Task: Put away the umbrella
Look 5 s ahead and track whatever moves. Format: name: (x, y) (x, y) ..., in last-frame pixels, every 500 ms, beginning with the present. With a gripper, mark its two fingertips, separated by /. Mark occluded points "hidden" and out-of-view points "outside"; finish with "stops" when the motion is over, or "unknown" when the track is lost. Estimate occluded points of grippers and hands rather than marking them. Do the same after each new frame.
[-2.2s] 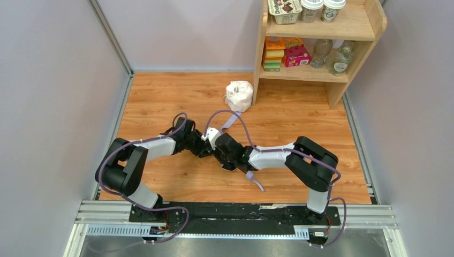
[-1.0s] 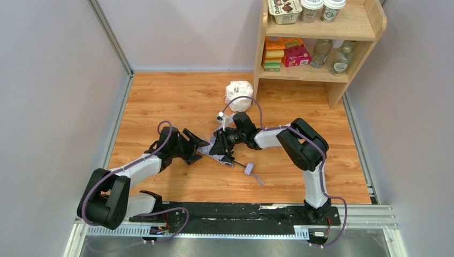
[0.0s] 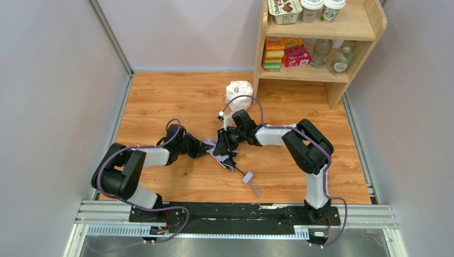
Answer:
robot's left gripper: (212, 149)/(212, 149) (212, 152)/(212, 152) (212, 152)/(212, 152) (205, 155)/(213, 146) (195, 154)/(205, 144) (199, 152)/(207, 142) (203, 151)/(211, 141) (208, 149)/(211, 145) (209, 154)/(213, 150) (208, 157)/(212, 153) (205, 160)/(209, 155)
robot's right gripper: (214, 154)/(218, 153) (214, 165)/(227, 152) (222, 156)/(224, 153) (217, 159)/(221, 155) (212, 157)/(216, 155) (213, 157)/(216, 155) (212, 157)/(216, 155) (213, 155)/(216, 152) (215, 161)/(228, 152) (210, 168)/(222, 153) (212, 165)/(216, 160)

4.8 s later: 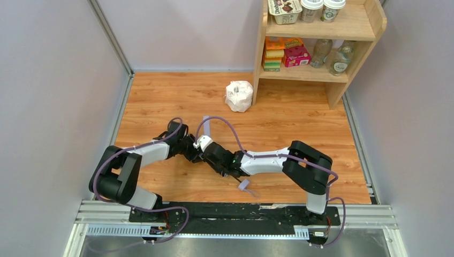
lavender folding umbrella: (218, 160) (231, 159) (239, 148) (243, 143) (246, 139) (247, 136) (268, 132) (291, 129) (250, 158) (227, 158) (221, 157)
robot's left gripper: (206, 159)/(210, 154) (195, 136)/(204, 129) (197, 128)/(205, 130) (215, 143)/(222, 148) (223, 157)/(223, 157) (226, 146)/(226, 146) (191, 144)/(204, 145) (190, 148)/(202, 149) (180, 158)/(191, 156) (179, 171)/(189, 162) (188, 169)/(192, 155)
robot's right gripper: (214, 162)/(216, 159) (223, 163)/(227, 157) (235, 148)/(238, 144) (239, 144)/(240, 140) (242, 137)/(242, 135) (242, 137)/(241, 137) (251, 125)/(255, 123) (284, 115)/(292, 110) (247, 154)/(248, 146) (223, 161)/(224, 153) (218, 163)/(219, 156)

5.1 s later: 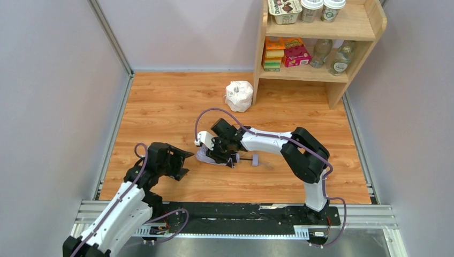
robot's left gripper: (188, 169)/(193, 154) (202, 163)/(207, 149) (209, 155)/(209, 154) (211, 158)/(211, 157) (212, 158)/(212, 156) (211, 157)/(212, 155) (202, 156)/(209, 144) (190, 146)/(199, 135) (196, 151)/(206, 140) (199, 154)/(207, 146) (208, 148)/(208, 148)
robot's right gripper: (218, 163)/(219, 156) (217, 163)/(218, 156) (216, 162)/(218, 155) (220, 166)/(226, 152) (214, 167)/(223, 148) (218, 158)/(221, 154) (213, 158)/(216, 155) (212, 158)/(215, 155) (211, 158)/(214, 154) (211, 158)/(214, 155) (213, 153)/(216, 149)

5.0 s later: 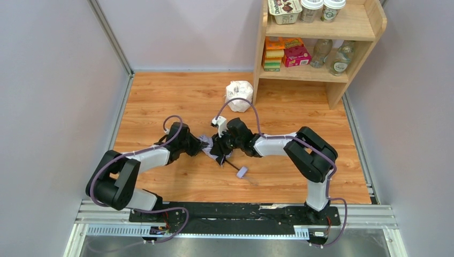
robot's left gripper: (206, 148)/(206, 148) (212, 148)/(212, 148) (212, 151)/(212, 151) (204, 153)/(212, 145) (191, 142)/(201, 134) (199, 146)/(208, 137) (202, 151)/(211, 141) (210, 147)/(210, 147) (210, 149)/(211, 149) (209, 153)/(210, 152) (203, 153)/(210, 146)
robot's right gripper: (212, 153)/(215, 150) (215, 163)/(227, 148) (214, 156)/(221, 148) (214, 154)/(218, 151) (212, 154)/(215, 153) (213, 154)/(216, 152) (213, 153)/(216, 152) (215, 151)/(218, 150) (213, 158)/(228, 146) (215, 160)/(222, 153) (216, 158)/(219, 155)

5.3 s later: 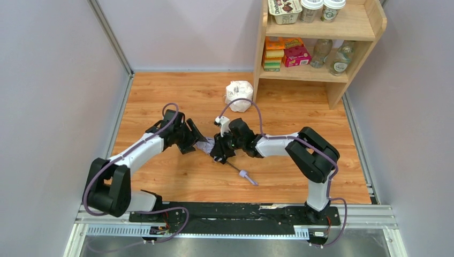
robot's left gripper: (196, 148)/(206, 140) (199, 145)/(209, 137) (201, 154)/(212, 144) (201, 148)/(211, 137) (209, 147)/(211, 144) (215, 148)/(215, 148) (216, 149)/(216, 149) (213, 147)/(217, 143) (194, 143)/(204, 135) (199, 154)/(206, 143) (207, 153)/(214, 141)
robot's right gripper: (213, 156)/(217, 154) (214, 154)/(216, 153) (215, 153)/(217, 152) (215, 153)/(218, 152) (217, 153)/(220, 152) (217, 156)/(227, 150) (215, 159)/(229, 145) (221, 154)/(225, 152) (215, 153)/(217, 152) stops

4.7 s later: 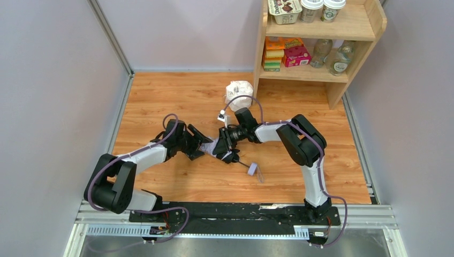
lavender folding umbrella: (224, 151) (228, 153) (230, 155) (229, 156) (229, 157) (228, 154) (232, 157) (235, 143) (237, 127) (240, 121) (241, 121)
robot's left gripper: (204, 152)/(211, 141) (212, 153)/(217, 144) (218, 153)/(221, 149) (219, 154)/(223, 149) (219, 154)/(223, 148) (208, 149)/(216, 141) (195, 135)/(204, 130) (200, 130)/(208, 130) (198, 114)/(209, 118) (212, 115)/(224, 121) (217, 113)/(227, 117)
robot's right gripper: (215, 155)/(217, 155) (216, 156)/(218, 155) (216, 155)/(224, 154) (220, 160)/(236, 148) (224, 155)/(228, 152) (218, 154)/(223, 150) (222, 158)/(227, 154) (223, 133)/(229, 129) (228, 123)/(235, 120) (231, 114)/(239, 114) (231, 115)/(239, 114)

